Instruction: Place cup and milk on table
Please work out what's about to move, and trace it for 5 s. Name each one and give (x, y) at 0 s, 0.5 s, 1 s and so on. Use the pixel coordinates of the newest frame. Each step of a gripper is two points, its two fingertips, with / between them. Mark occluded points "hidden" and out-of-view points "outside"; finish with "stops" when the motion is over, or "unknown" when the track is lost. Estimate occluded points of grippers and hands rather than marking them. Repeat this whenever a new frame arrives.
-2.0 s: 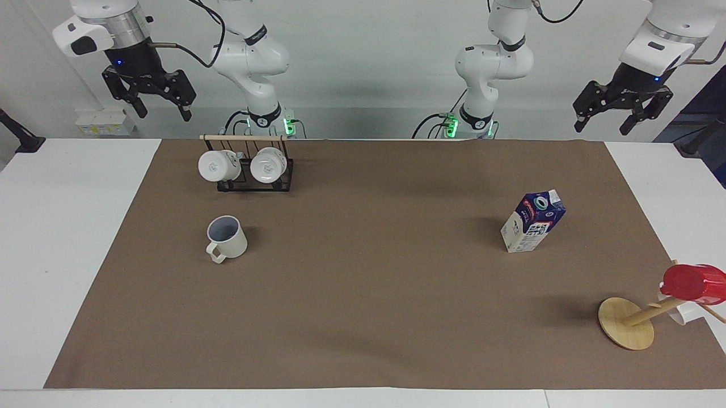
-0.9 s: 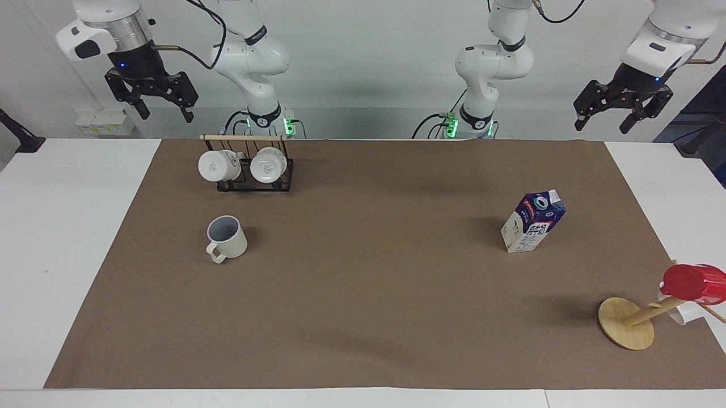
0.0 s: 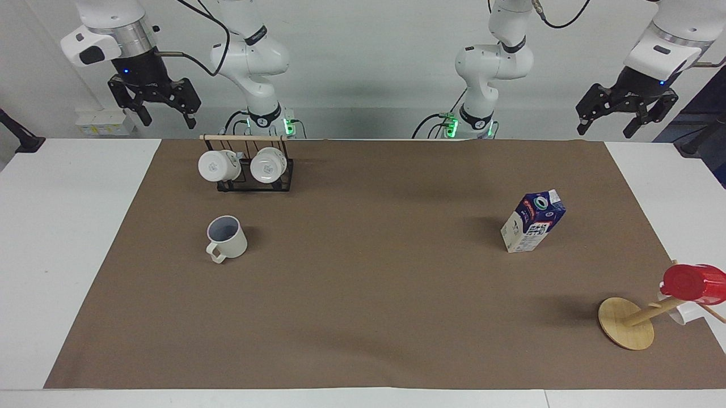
left gripper: (147, 125)/(192, 128) (147, 125)/(192, 128) (147, 122)/(191, 126) (152, 123)/(197, 126) (155, 124)/(200, 126) (159, 153)/(203, 156) (181, 198)/(222, 200) (207, 221)/(244, 223) (223, 233)/(253, 236) (231, 237)/(248, 242) (235, 237)/(245, 241)

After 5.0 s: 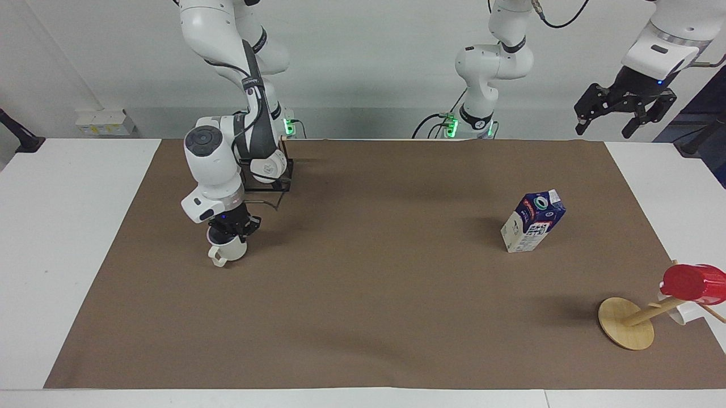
white mug with dark interior: (227, 243) (243, 231) (269, 225) (306, 223) (340, 229) stops
left gripper: (234, 238)/(243, 243) (251, 228)/(260, 232) (277, 222)/(286, 227) (315, 220)/(323, 226) (349, 225)/(356, 231) (353, 227)/(360, 232) (350, 226)/(362, 233) (342, 221)/(366, 228) (331, 209)/(367, 214) (280, 199)/(319, 204) (211, 180)/(252, 186)
right gripper: (579, 134)/(625, 137) (579, 134)/(625, 137) (579, 134)/(625, 137) (579, 134)/(625, 137) (579, 134)/(625, 137) (577, 134)/(624, 137) (578, 137)/(623, 140) (568, 151)/(613, 155) (549, 181)/(591, 185) (541, 195)/(576, 202) (533, 201)/(569, 208)

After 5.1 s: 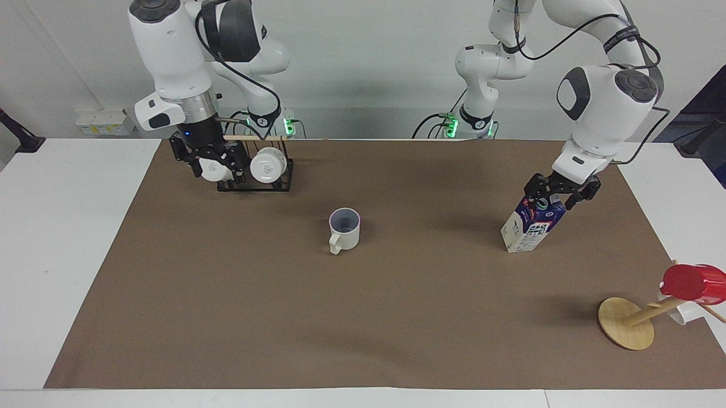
blue and white milk carton: (533, 222) (533, 222) (528, 222) (520, 222) (478, 217) (422, 218) (386, 222) (380, 222) stops
left gripper: (197, 176)/(239, 182) (164, 162)/(204, 169) (151, 144)/(191, 151) (146, 125)/(188, 132) stops
right gripper: (532, 202)/(568, 209) (528, 205)/(564, 208) (523, 204)/(559, 206) (516, 202)/(551, 203) (473, 194)/(509, 195) (414, 195)/(446, 197) (375, 201)/(407, 202) (370, 204)/(403, 207) (373, 201)/(411, 204) (436, 186)/(478, 188) (521, 166)/(566, 171)

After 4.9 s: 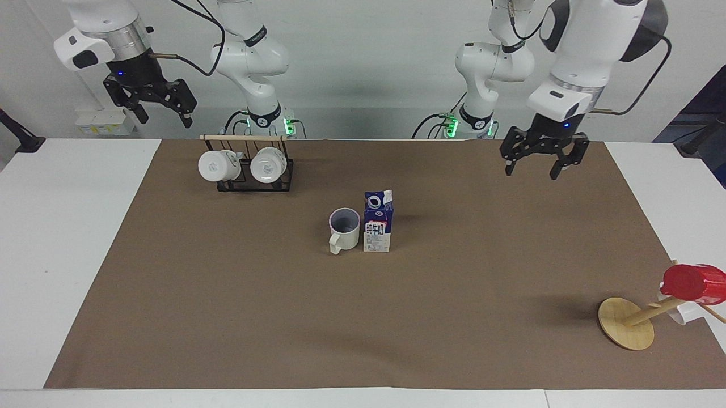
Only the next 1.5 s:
right gripper: (508, 175)/(554, 179) (559, 142)/(606, 146) (555, 138)/(600, 143) (554, 138)/(599, 142)

